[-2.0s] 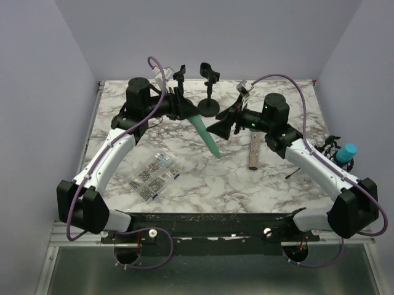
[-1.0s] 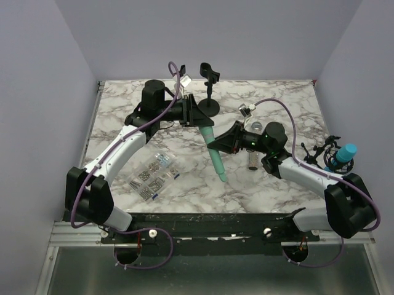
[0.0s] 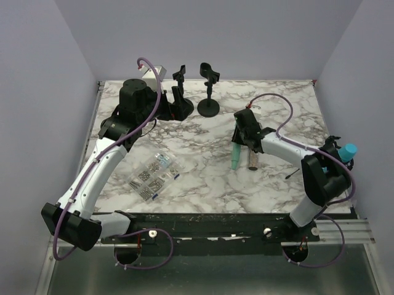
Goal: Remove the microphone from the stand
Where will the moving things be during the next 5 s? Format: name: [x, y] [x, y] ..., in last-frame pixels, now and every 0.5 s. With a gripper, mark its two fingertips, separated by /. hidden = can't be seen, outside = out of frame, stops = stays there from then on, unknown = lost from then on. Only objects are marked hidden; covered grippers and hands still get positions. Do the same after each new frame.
robot's left gripper: [173, 104]/[193, 107] [174, 105]/[193, 107] [175, 106]/[194, 108] [175, 106]/[194, 108] [176, 107]/[195, 109] [177, 107]/[195, 109] [178, 107]/[197, 109] [181, 108]/[200, 111] stops
robot's right gripper: [236, 137]/[242, 138] [240, 140]/[246, 141] [239, 141]/[247, 141] [235, 132]/[246, 132] [253, 123]/[272, 125] [290, 130]/[310, 138] [317, 139]/[334, 151] [329, 143]/[345, 156] [339, 144]/[354, 160] [339, 144]/[352, 159] [342, 144]/[352, 155]

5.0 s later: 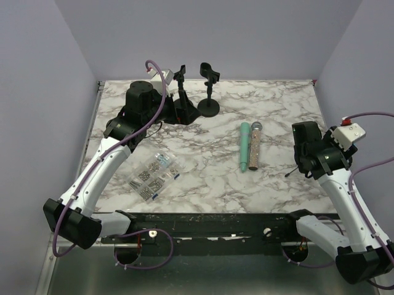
blue microphone: hidden hidden [371, 103] [274, 106] [239, 140] [233, 147] [233, 151] stops
robot's right gripper: [342, 145]/[351, 155] [363, 130]/[374, 142] [391, 101]/outside [281, 89]/[293, 91] [234, 125]/[243, 127] [229, 128]/[238, 130] [228, 135]/[237, 136] [228, 136]/[237, 137] [227, 136]/[238, 137] [227, 124]/[239, 125] [271, 128]/[284, 131]

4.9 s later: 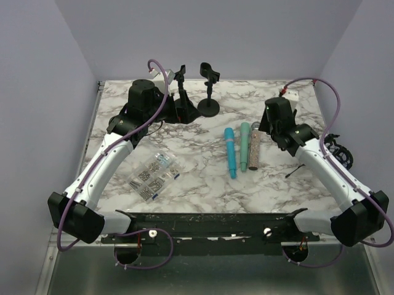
black tripod stand with shock mount: [321, 157] [321, 157] [321, 157] [322, 154] [323, 147] [322, 145] [323, 145] [331, 147] [332, 140] stops
robot's right gripper: [266, 123]/[279, 126] [299, 138]/[311, 147] [306, 138]/[319, 155] [311, 140]/[322, 155] [316, 142]/[318, 144] [316, 129]/[316, 129] [309, 124]/[323, 137] [314, 129]/[328, 144] [319, 128]/[327, 134] [323, 126]/[323, 126] [313, 125]/[327, 136]

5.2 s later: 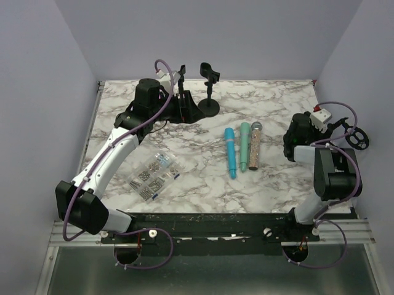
black tripod stand with shock mount: [333, 138] [334, 137] [335, 135] [336, 126] [334, 118] [292, 109] [231, 138] [206, 160] [201, 168] stops
robot's left gripper: [188, 114]/[204, 115] [188, 114]/[205, 116] [189, 115]/[205, 116] [190, 115]/[206, 117] [190, 115]/[206, 117] [186, 113]/[203, 115] [176, 107]/[195, 110] [164, 114]/[183, 116] [166, 150]/[181, 150] [177, 155]/[191, 159] [190, 148]/[204, 155]
robot's right gripper: [316, 126]/[331, 138] [324, 123]/[337, 134] [324, 123]/[334, 130] [328, 120]/[331, 123] [322, 114]/[326, 116] [286, 97]/[291, 98] [216, 143]/[219, 140] [194, 169]/[197, 165] [192, 173]/[197, 167] [193, 184]/[207, 169] [209, 190]/[223, 181]

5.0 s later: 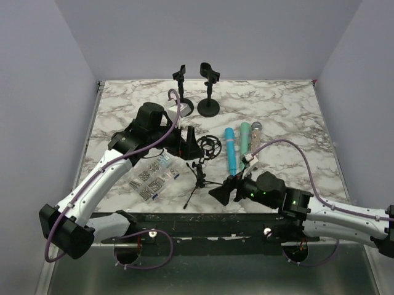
black tripod stand with shock mount: [203, 170] [203, 170] [203, 170] [203, 170] [203, 170] [202, 170] [202, 170] [202, 170] [202, 170] [201, 163] [220, 124]
robot's left gripper: [190, 147]/[204, 155] [193, 153]/[204, 161] [195, 159]/[204, 166] [198, 161]/[204, 166] [199, 163]/[204, 167] [201, 164]/[204, 168] [196, 160]/[206, 168] [182, 120]/[198, 134] [168, 114]/[188, 124] [158, 110]/[180, 121] [157, 111]/[180, 121]
robot's right gripper: [210, 190]/[223, 181] [204, 178]/[210, 180] [201, 172]/[204, 176] [202, 175]/[204, 177] [201, 175]/[203, 177] [201, 175]/[202, 175] [201, 175]/[209, 172] [191, 178]/[203, 169] [193, 171]/[198, 168] [192, 163]/[197, 160] [217, 109]/[223, 108]

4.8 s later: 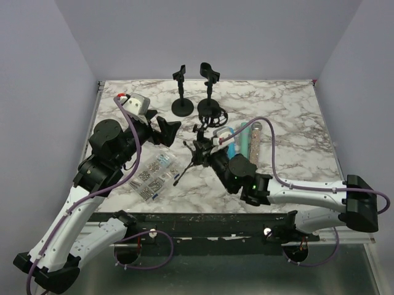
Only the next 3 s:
black tripod stand with shock mount: [202, 143] [249, 94] [247, 89] stops
robot's left gripper: [158, 111]/[180, 121] [158, 111]/[180, 122] [158, 111]/[180, 120] [157, 110]/[180, 119] [156, 110]/[178, 118] [147, 112]/[170, 121] [108, 122]/[136, 131]
robot's right gripper: [196, 139]/[201, 136] [241, 87]/[247, 86] [240, 81]/[245, 80] [238, 86]/[248, 83] [248, 89]/[265, 90] [261, 116]/[280, 120] [312, 124]/[333, 129]

